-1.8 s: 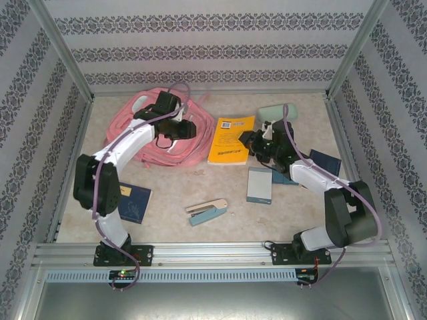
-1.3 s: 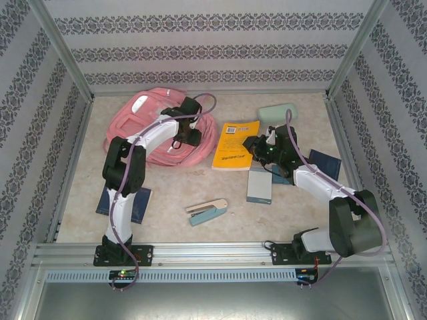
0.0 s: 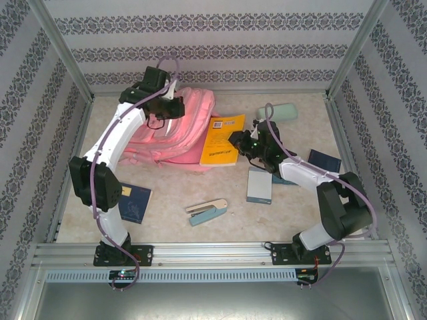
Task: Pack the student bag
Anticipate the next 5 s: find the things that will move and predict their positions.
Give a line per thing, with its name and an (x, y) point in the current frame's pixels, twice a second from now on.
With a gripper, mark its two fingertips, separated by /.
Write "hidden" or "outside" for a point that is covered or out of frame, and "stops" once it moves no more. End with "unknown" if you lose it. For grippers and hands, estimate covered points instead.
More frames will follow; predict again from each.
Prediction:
pink backpack: (170, 130) (181, 129) (185, 129) (186, 128) (179, 127) (175, 129) (173, 132) (172, 132) (174, 131) stops
yellow book: (222, 141) (201, 130) hidden hidden hidden hidden hidden hidden hidden hidden hidden
navy book with yellow label and drawing: (124, 201) (124, 201) (124, 201) (124, 201) (124, 201) (124, 201) (124, 201) (125, 200) (131, 195) (138, 190) (140, 188)
robot's left gripper: (182, 112)/(182, 112) (185, 106)/(185, 106) (187, 104)/(187, 104) (185, 103)/(186, 103) (180, 104)/(180, 104) (180, 109)/(181, 109) (162, 133)/(174, 127) (115, 171)/(125, 162) (129, 183)/(135, 176) (150, 174)/(157, 168) (123, 184)/(132, 174)
robot's right gripper: (228, 138)/(230, 140) (202, 127)/(203, 129) (181, 122)/(183, 124) (175, 124)/(181, 131) (199, 120)/(207, 129) (228, 126)/(238, 134) (227, 142)/(240, 148) (200, 145)/(213, 148) (196, 145)/(210, 147) (185, 150)/(199, 151) (158, 166)/(168, 165)

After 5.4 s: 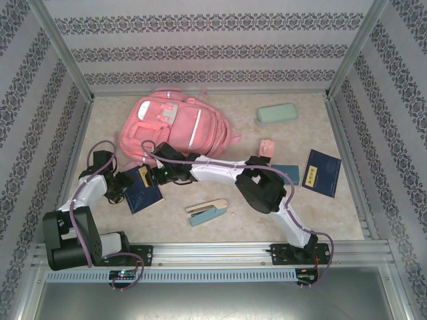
navy book with yellow label and drawing: (140, 188) (140, 188) (143, 181) (145, 177) (141, 178) (127, 147) (154, 137) (182, 127) (193, 121) (195, 117) (196, 115)
robot's left gripper: (122, 195)/(131, 184) (125, 198)/(133, 188) (130, 190)/(135, 180) (138, 178)/(142, 170) (134, 181)/(135, 179) (119, 150)/(121, 148) (159, 130)/(160, 129) (180, 123)/(181, 122) (184, 121)/(185, 120) (185, 116)/(186, 116) (186, 116)/(186, 115)
robot's right gripper: (150, 180)/(158, 177) (153, 186)/(159, 184) (156, 185)/(161, 182) (155, 184)/(161, 182) (154, 183)/(163, 179) (166, 153)/(179, 149) (195, 134)/(209, 136) (201, 123)/(211, 129) (199, 118)/(203, 126) (199, 120)/(203, 130) (204, 116)/(204, 121)

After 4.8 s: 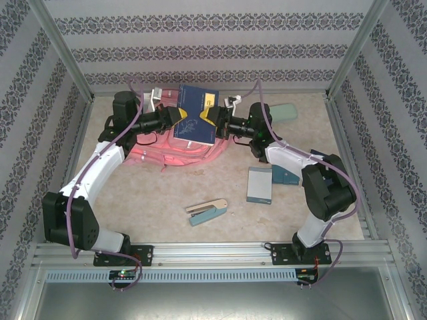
pink backpack: (175, 129) (175, 129) (175, 129) (175, 129) (176, 129) (183, 129) (187, 130) (187, 129) (187, 129) (186, 129) (181, 127)
navy book with yellow label and drawing: (196, 115) (204, 119) (228, 127) (242, 133) (245, 136) (236, 137) (207, 129) hidden hidden hidden hidden
robot's left gripper: (186, 116)/(186, 115) (187, 121)/(188, 119) (190, 129)/(197, 128) (201, 136)/(210, 139) (201, 139)/(202, 139) (194, 116)/(195, 116) (187, 114)/(187, 114) (188, 112)/(189, 112) (188, 111)/(189, 111) (188, 111)/(188, 111) (178, 111)/(179, 111)
robot's right gripper: (201, 115)/(202, 123) (207, 121)/(207, 122) (238, 130)/(238, 131) (251, 133)/(251, 134) (251, 137)/(252, 138) (243, 139)/(243, 140) (210, 129)/(211, 130) (188, 124)/(189, 125) (181, 124)/(186, 132) (185, 127)/(190, 132) (191, 129)/(198, 135)

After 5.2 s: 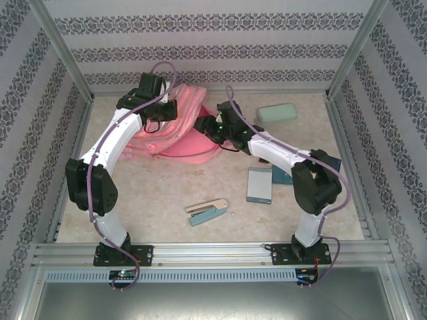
pink backpack: (177, 126) (172, 127) (167, 129) stops
navy book with yellow label: (322, 173) (322, 173) (322, 173) (313, 168) (284, 160) (277, 158) (277, 158) (278, 158) (275, 156) stops
pink pencil sharpener: (266, 151) (266, 151) (266, 151) (263, 149) (257, 144) (256, 142) (256, 142) hidden hidden hidden hidden
teal wallet: (286, 175) (286, 175) (286, 175) (276, 169) (248, 162) (241, 161) (240, 161) (240, 161) (235, 158) stops
white and blue calculator: (260, 185) (260, 185) (260, 185) (256, 186) (252, 188) stops
robot's left gripper: (173, 113)/(174, 113) (173, 116)/(185, 114) (192, 122)/(212, 119) (192, 123)/(213, 120) (192, 123)/(213, 120) (214, 133)/(229, 133) (254, 156)/(261, 157) (262, 158)/(269, 160) (255, 149)/(263, 150) stops
robot's right gripper: (195, 126)/(203, 132) (250, 128)/(259, 135) (308, 157)/(317, 169) (302, 166)/(311, 178) (266, 157)/(276, 166) (261, 154)/(271, 162) (283, 157)/(294, 168) (283, 158)/(295, 169) (280, 161)/(293, 171) (279, 158)/(291, 168) (279, 156)/(289, 165)

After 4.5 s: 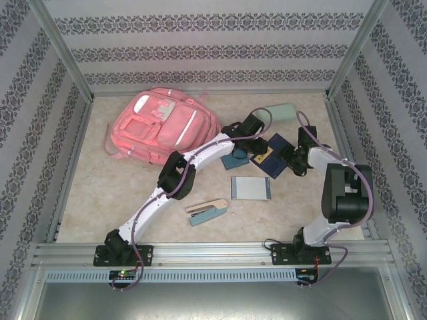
pink backpack: (166, 128) (166, 128) (165, 128) (165, 128) (165, 128) (166, 128) (167, 128) (167, 128) (167, 128) (171, 128) (175, 127)
navy book with yellow label: (275, 156) (274, 156) (272, 154) (268, 150) (274, 149) (282, 141) (276, 134) (254, 137) (240, 138) (224, 132) (209, 127)
robot's left gripper: (256, 148)/(263, 149) (257, 150)/(262, 150) (257, 151)/(262, 150) (256, 150)/(261, 150) (257, 150)/(262, 150) (257, 151)/(264, 151) (229, 127)/(238, 128) (185, 136)/(196, 140) (189, 140)/(190, 140) (178, 115)/(179, 115) (174, 111)/(175, 111)
robot's right gripper: (279, 157)/(291, 167) (278, 155)/(289, 165) (276, 153)/(286, 163) (273, 138)/(281, 148) (273, 152)/(279, 158) (285, 143)/(286, 144) (273, 140)/(274, 141) (253, 144)/(254, 144) (241, 142)/(242, 143) (228, 138)/(229, 139) (195, 123)/(196, 124)

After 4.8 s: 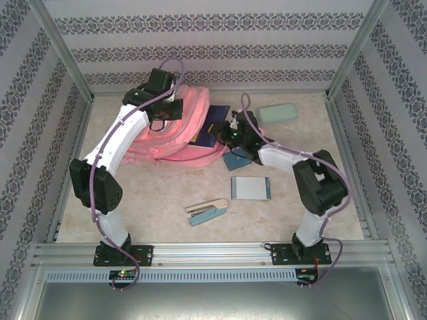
robot's left gripper: (176, 113)/(177, 113) (172, 106)/(172, 105) (173, 104)/(174, 104) (171, 104)/(172, 103) (174, 109)/(175, 109) (181, 127)/(182, 127) (190, 147)/(201, 147) (215, 178)/(223, 179) (227, 189)/(234, 190) (232, 191)/(235, 192) (228, 191)/(229, 191)
robot's right gripper: (209, 131)/(210, 132) (181, 121)/(182, 122) (165, 120)/(170, 127) (173, 127)/(180, 133) (198, 132)/(207, 137) (240, 160)/(251, 166) (257, 175)/(268, 181) (261, 183)/(273, 189) (261, 188)/(274, 194) (258, 188)/(270, 193) (256, 183)/(264, 188)

